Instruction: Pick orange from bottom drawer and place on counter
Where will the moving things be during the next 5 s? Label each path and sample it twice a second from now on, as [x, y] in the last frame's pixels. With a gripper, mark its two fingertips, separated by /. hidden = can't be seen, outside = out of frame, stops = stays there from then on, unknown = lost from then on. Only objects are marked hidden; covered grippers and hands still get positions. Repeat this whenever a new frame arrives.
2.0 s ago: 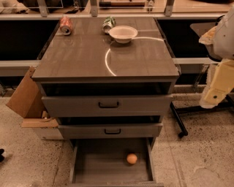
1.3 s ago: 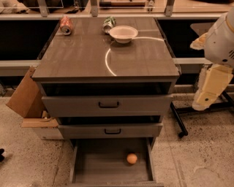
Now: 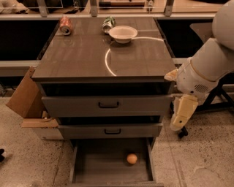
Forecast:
robot gripper: [165, 77]/[173, 128] [158, 85]/[167, 134] [155, 90]/[164, 139] [152, 95]/[160, 144] [149, 101]/[155, 149] [146, 106]/[151, 154] [143, 114]/[146, 161] [137, 121]/[140, 166] [136, 124]/[139, 168] [136, 130]/[138, 172] [136, 137]/[138, 177]

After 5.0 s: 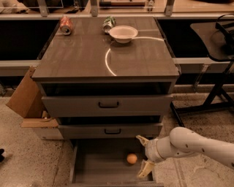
robot gripper: [136, 137]/[138, 177] [135, 140]/[139, 179] [134, 141]/[138, 180] [132, 142]/[138, 180] [132, 144]/[137, 180] [131, 145]/[137, 180] [131, 145]/[137, 179] [131, 145]/[135, 178] [131, 145]/[133, 178] stops

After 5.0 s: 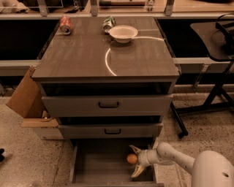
orange: [132, 159] [132, 159] [132, 159] [132, 159] [133, 159] [135, 159] [137, 157] [140, 155] [140, 153] [142, 150] [146, 144]
robot gripper: [129, 145]/[132, 177] [129, 146]/[131, 175] [128, 149]/[130, 173] [128, 152]/[129, 167] [129, 154]/[130, 166] [130, 153]/[132, 166] [132, 151]/[136, 164] [135, 149]/[138, 163] [134, 148]/[138, 161] [137, 144]/[140, 159] [139, 137]/[142, 153]

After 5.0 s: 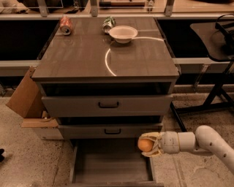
orange: [146, 144] [147, 142] [151, 135] [156, 126] [162, 117] [162, 111] [162, 105] [165, 92] [165, 84] [165, 76] [154, 53]
robot gripper: [139, 137]/[142, 153] [142, 135]/[144, 151] [146, 127]/[148, 144] [151, 117]/[152, 135] [156, 108]/[156, 126] [156, 102]/[156, 120] [157, 96]/[156, 114] [160, 83]/[159, 102] [160, 74]/[158, 94] [160, 65]/[158, 86] [148, 42]/[147, 63]

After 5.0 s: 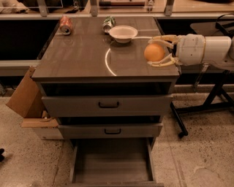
orange: [154, 53] [152, 52] [145, 47] [135, 43] [130, 44] [126, 45] [121, 45] [116, 43] [113, 47] [110, 51] [109, 51]
robot gripper: [148, 42]/[147, 63] [146, 41]/[145, 61] [139, 35]/[138, 56] [129, 32]/[129, 52] [124, 33]/[124, 53] [120, 35]/[120, 53] [116, 34]/[114, 53] [110, 33]/[109, 50] [107, 38]/[106, 54] [105, 43]/[103, 57] [104, 44]/[102, 58]

